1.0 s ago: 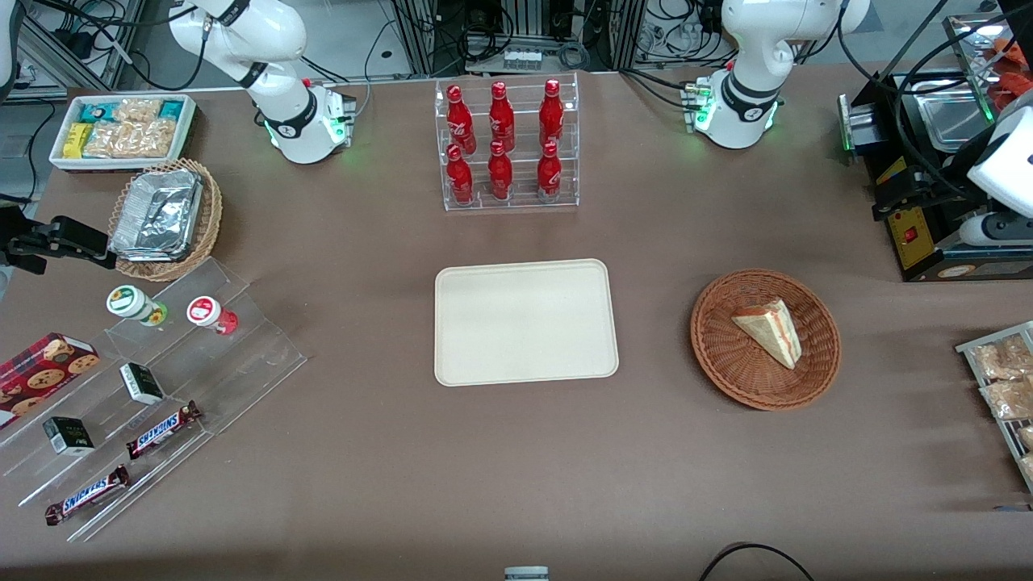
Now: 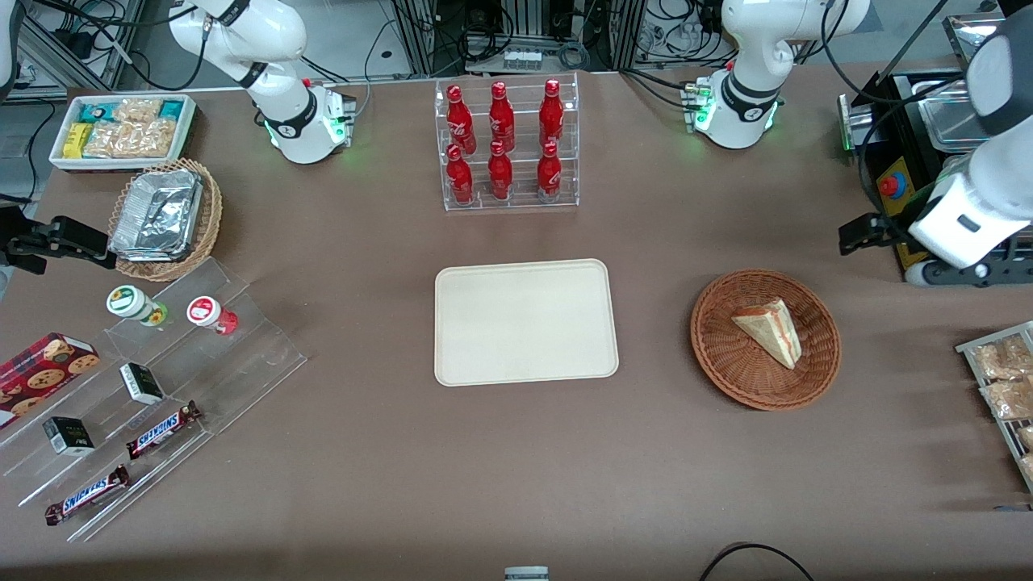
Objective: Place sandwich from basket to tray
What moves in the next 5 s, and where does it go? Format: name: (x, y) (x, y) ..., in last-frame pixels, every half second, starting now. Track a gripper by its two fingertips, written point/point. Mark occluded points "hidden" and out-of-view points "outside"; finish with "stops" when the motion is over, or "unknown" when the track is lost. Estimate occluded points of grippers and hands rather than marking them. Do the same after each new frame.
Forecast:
triangular sandwich: (772, 331) (772, 331) (772, 331) (772, 331) (772, 331) (772, 331) (772, 331) (774, 332) (781, 331) (779, 327) (707, 324)
gripper: (843, 250)/(905, 248) (816, 283)/(871, 275) (796, 308)/(840, 288) (773, 319)/(811, 296) (767, 328)/(803, 305) (759, 331)/(794, 308) (757, 327)/(792, 304) (759, 323)/(783, 306) (773, 321)/(782, 315) (782, 308)/(789, 304) (722, 304)/(731, 302)

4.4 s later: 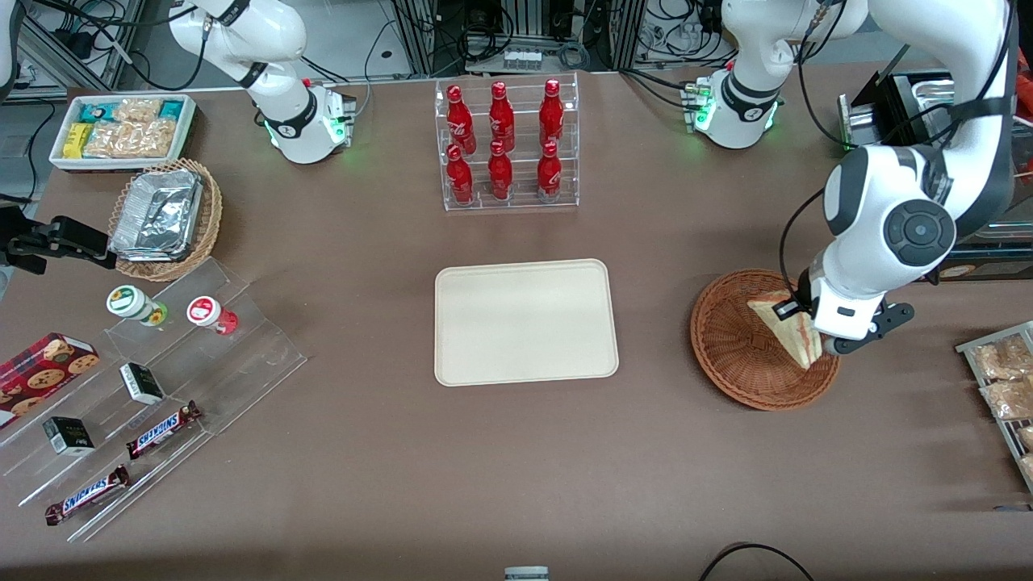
triangular sandwich: (791, 328) (719, 325) (647, 322) (578, 320) (534, 323) (518, 313) stops
gripper: (787, 309)/(794, 306) (734, 306)/(742, 303) (642, 294)/(650, 293) (575, 291)/(583, 290) (534, 301)/(541, 301) (516, 292)/(523, 292) (516, 292)/(522, 291) (497, 293)/(533, 293) (544, 289)/(598, 281) (634, 277)/(692, 262) (731, 263)/(792, 250)

